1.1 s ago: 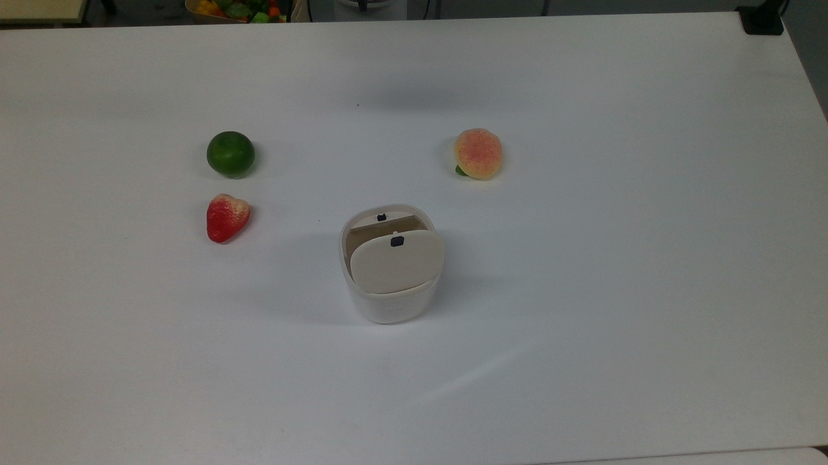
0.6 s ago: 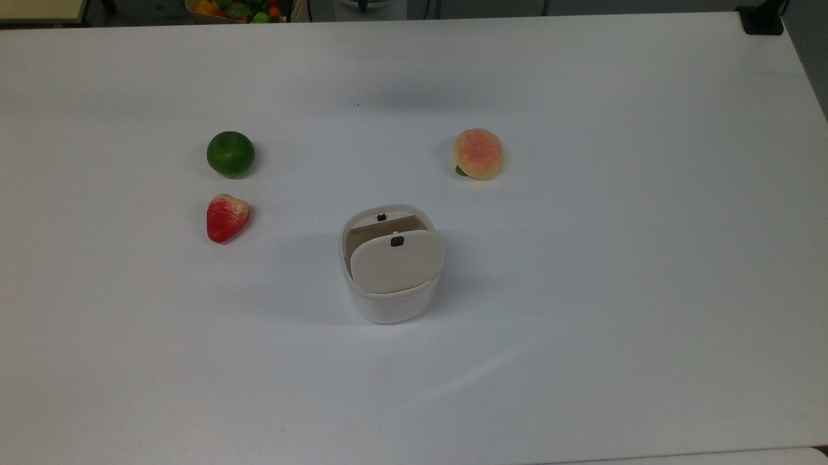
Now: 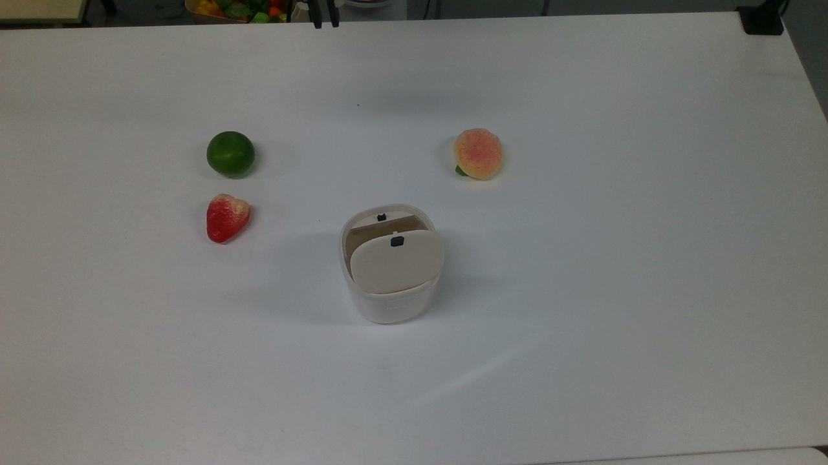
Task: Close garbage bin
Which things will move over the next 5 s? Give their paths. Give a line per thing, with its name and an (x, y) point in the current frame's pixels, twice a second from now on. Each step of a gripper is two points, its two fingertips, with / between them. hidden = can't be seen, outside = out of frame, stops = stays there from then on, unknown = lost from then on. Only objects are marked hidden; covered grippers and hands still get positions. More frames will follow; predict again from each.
gripper: (319, 26)/(336, 24) (338, 26)/(339, 26) (332, 48)/(333, 48) (326, 105)/(327, 105) (358, 172)/(359, 172) (382, 231)/(382, 231) (398, 272)/(399, 272) (397, 273)/(398, 273) (396, 243)/(396, 243) (392, 234)/(393, 234) (388, 231)/(389, 231)

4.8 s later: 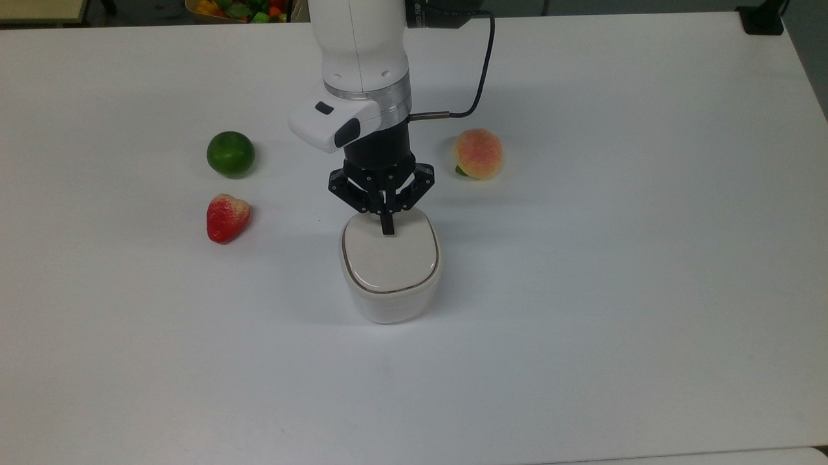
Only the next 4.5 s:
gripper: (390, 232)/(391, 232) (387, 229)/(387, 229) (385, 229)/(385, 229) (385, 228)/(386, 228) (379, 216)/(380, 216) (348, 145)/(349, 145) (308, 37)/(340, 36) outside (280, 2)/(354, 2) (267, 14)/(341, 16)

